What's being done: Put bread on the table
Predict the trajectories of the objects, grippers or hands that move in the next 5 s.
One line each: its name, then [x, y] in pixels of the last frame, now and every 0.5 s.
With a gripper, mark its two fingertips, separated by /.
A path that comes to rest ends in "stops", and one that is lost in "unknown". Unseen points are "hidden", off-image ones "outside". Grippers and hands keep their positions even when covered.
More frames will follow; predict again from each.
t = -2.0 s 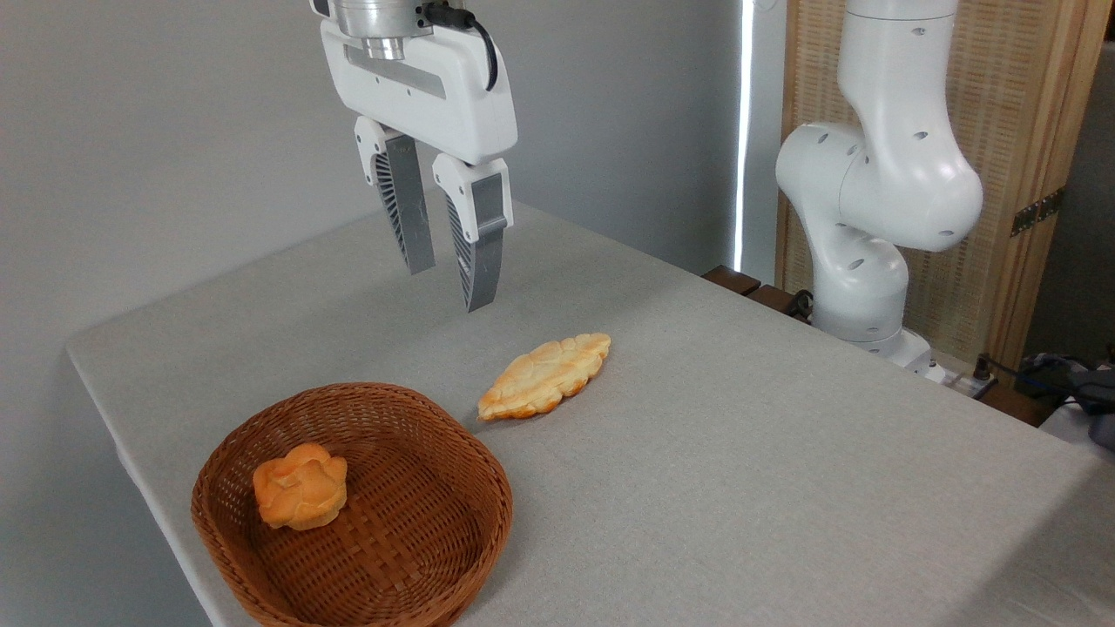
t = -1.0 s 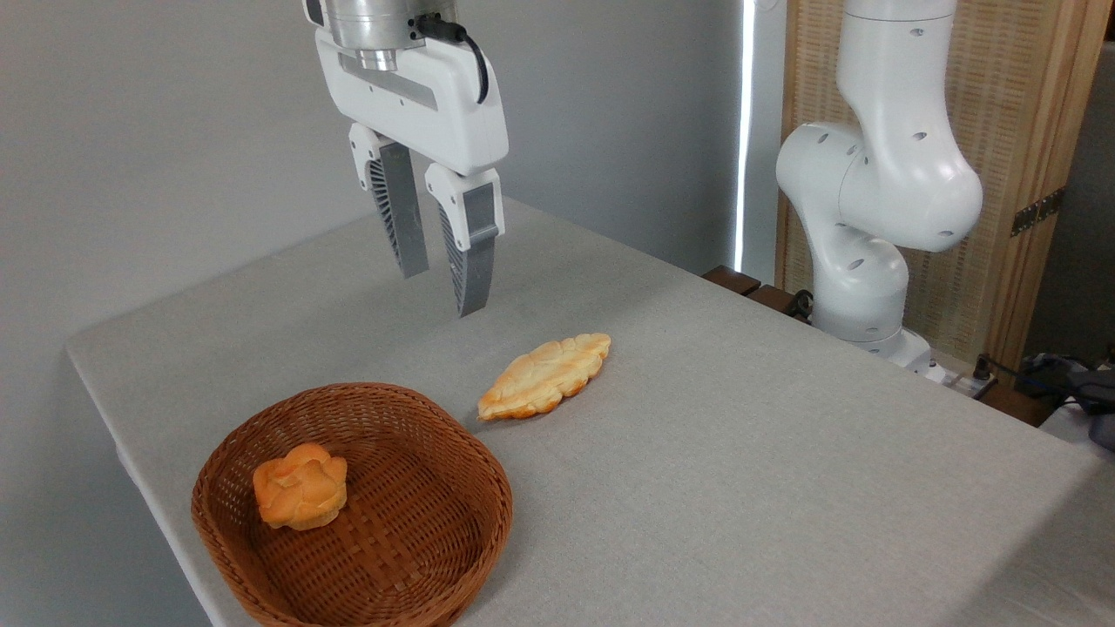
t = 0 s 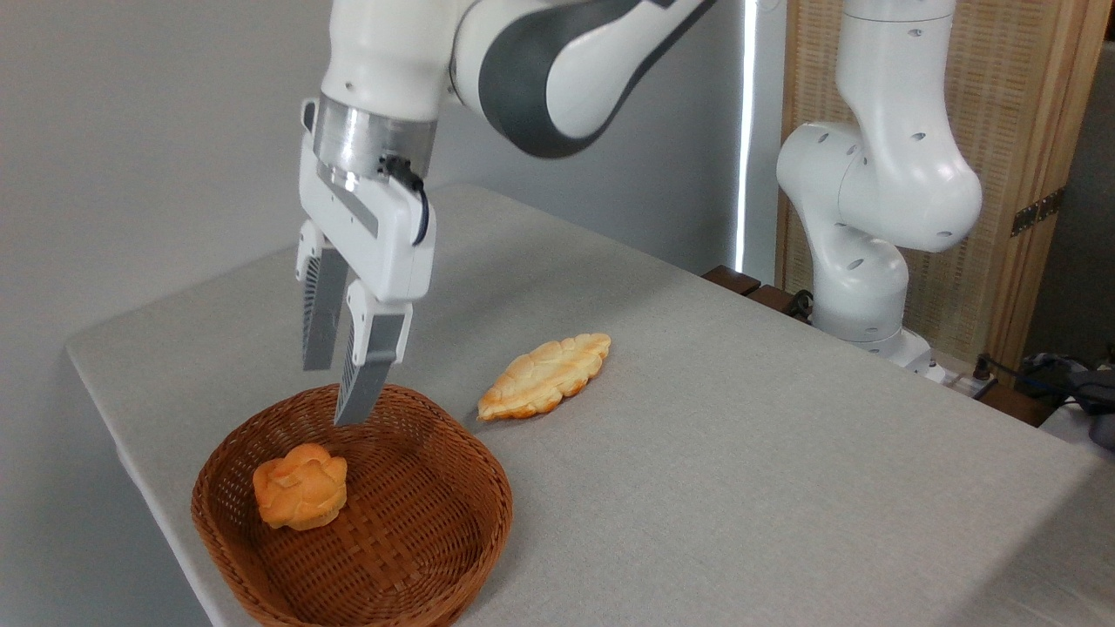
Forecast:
round orange bread roll: [300, 486] [300, 486] [300, 486] [300, 488] [301, 491] [301, 491] [301, 493] [299, 491] [315, 465] [402, 414] [536, 389]
white gripper with gray fingers: [317, 367]/[348, 423] [314, 397]/[332, 455] [311, 426]/[316, 487] [307, 444]/[307, 508] [303, 453]/[300, 517] [303, 457]/[300, 514] [301, 475]/[300, 507] [299, 473]/[297, 505] [314, 446]/[314, 477] [395, 394]/[405, 422] [522, 372]/[541, 398]

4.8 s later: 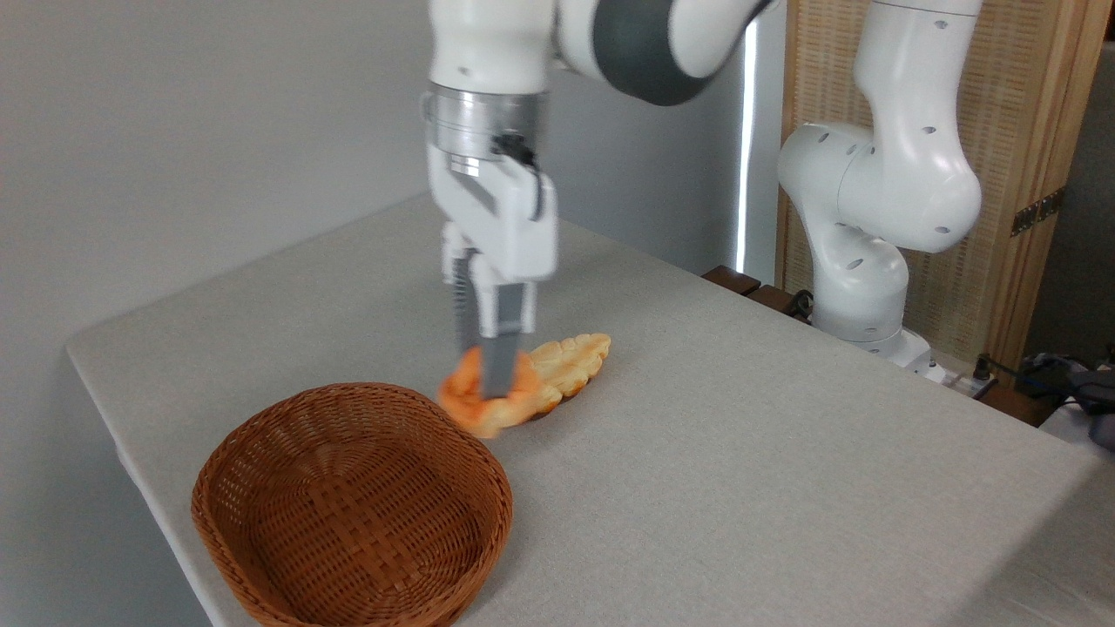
round orange bread roll: [490, 390] [605, 388] [619, 400] [628, 407] stops
white gripper with gray fingers: [477, 371]/[495, 397] [589, 374]/[610, 401] [605, 387]/[625, 411] [606, 383]/[630, 419] [596, 376]/[626, 420] [534, 335]/[577, 382] [459, 303]/[510, 346] [416, 294]/[469, 334] [404, 290]/[456, 330] [401, 285]/[454, 325] [399, 280]/[452, 319]

